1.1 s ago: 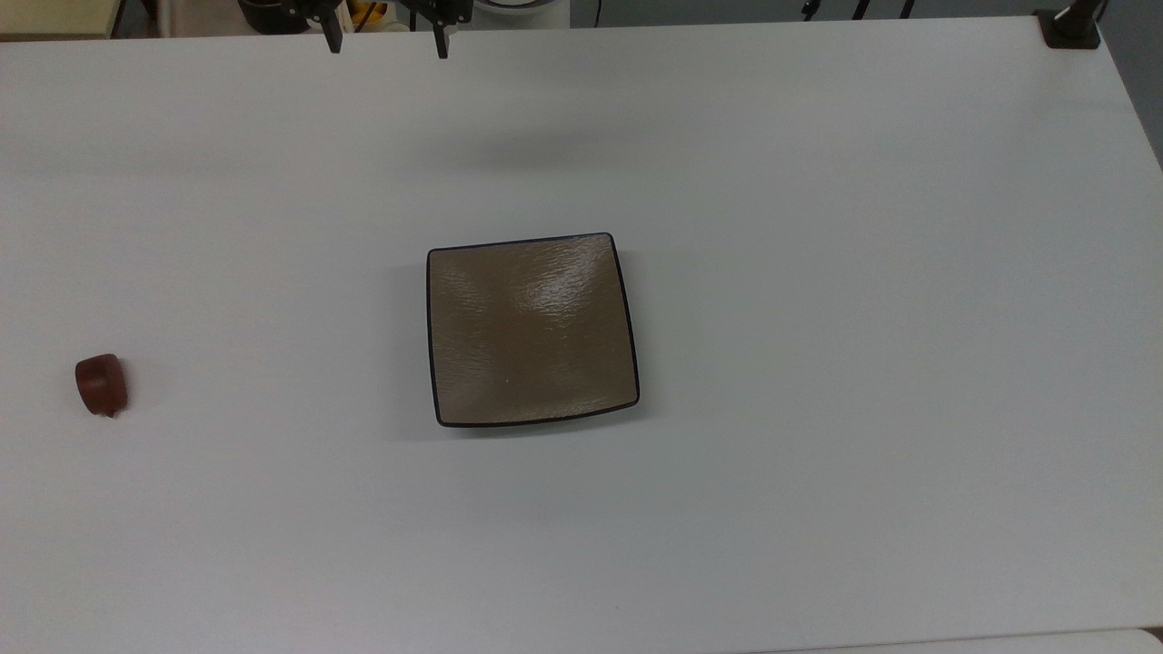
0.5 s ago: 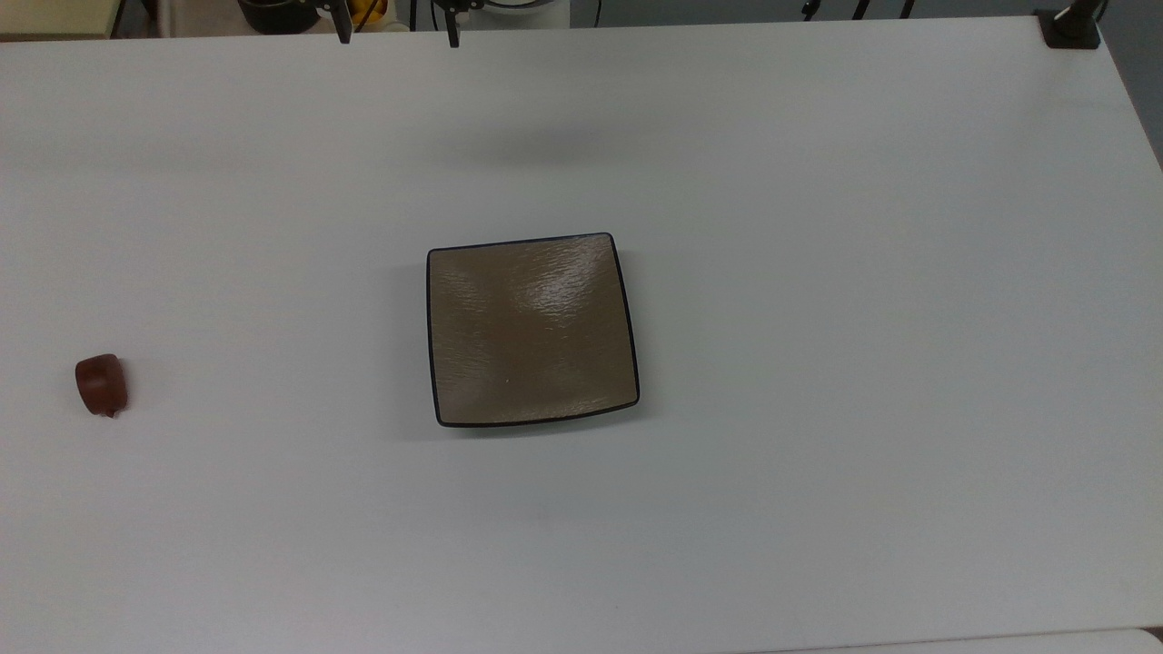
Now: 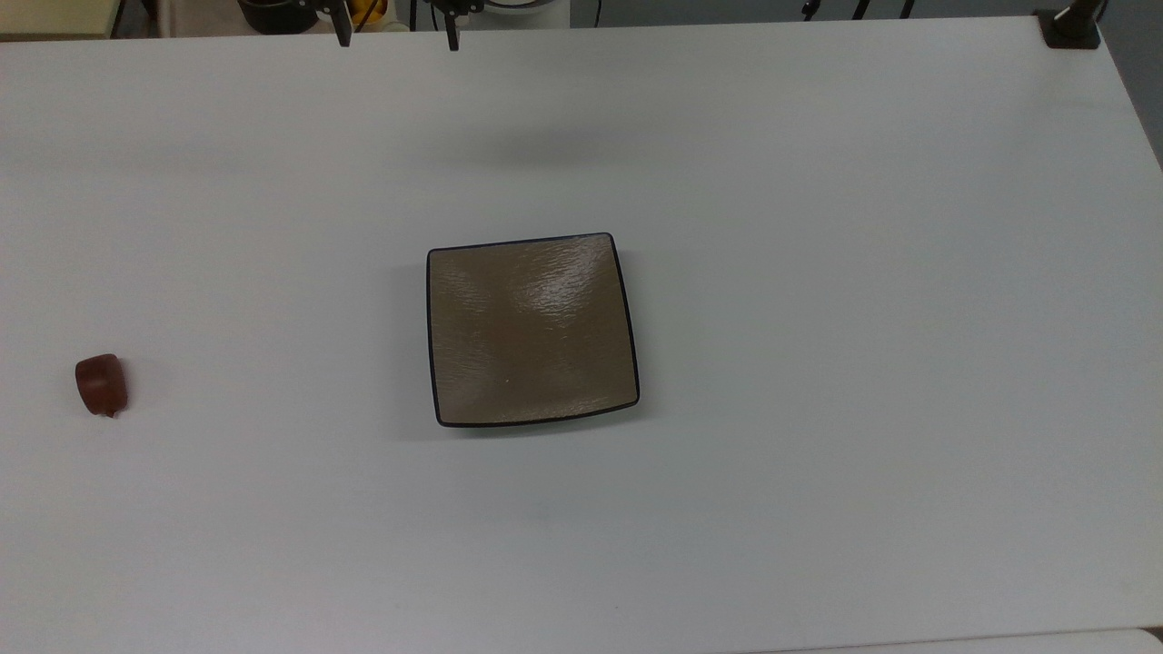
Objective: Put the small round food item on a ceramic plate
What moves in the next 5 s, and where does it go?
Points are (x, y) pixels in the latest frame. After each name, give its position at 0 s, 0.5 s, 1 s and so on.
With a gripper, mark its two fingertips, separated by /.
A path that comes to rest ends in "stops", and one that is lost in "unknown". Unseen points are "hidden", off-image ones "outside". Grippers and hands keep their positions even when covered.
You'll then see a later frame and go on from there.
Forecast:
gripper: (349, 43)/(450, 48) (317, 75)/(422, 75) (232, 147)/(338, 139) (177, 213)/(277, 202) (146, 300)/(237, 287) (93, 336)/(188, 327) (70, 374)/(163, 365) (49, 380)/(141, 372) (67, 388)/(108, 384) (78, 390)/(100, 387) (83, 366)/(107, 363)

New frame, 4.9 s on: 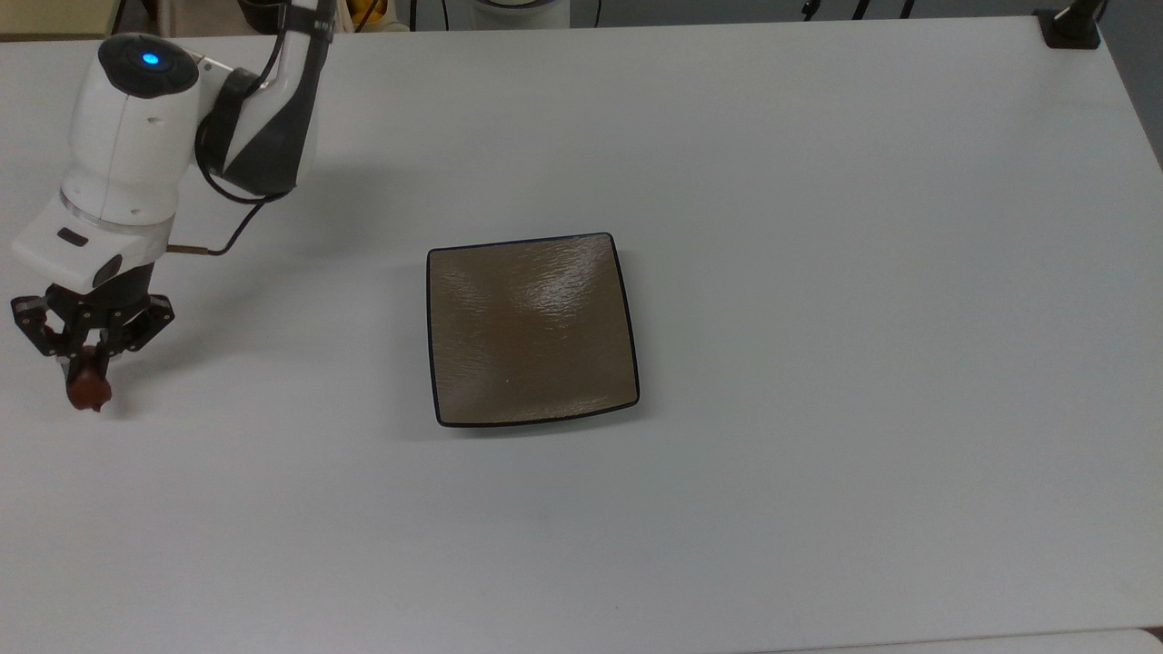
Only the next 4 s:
small reddish-brown sausage: (87, 378) (179, 341) (364, 311) (441, 308) (485, 315) (496, 322) stops
gripper: (70, 378)/(93, 376) (156, 342)/(182, 339) (347, 310)/(374, 309) (444, 304)/(471, 303) (437, 305)/(497, 304) (429, 296)/(513, 294) (430, 140)/(520, 137) (442, 70)/(530, 63) (442, 70)/(531, 65)

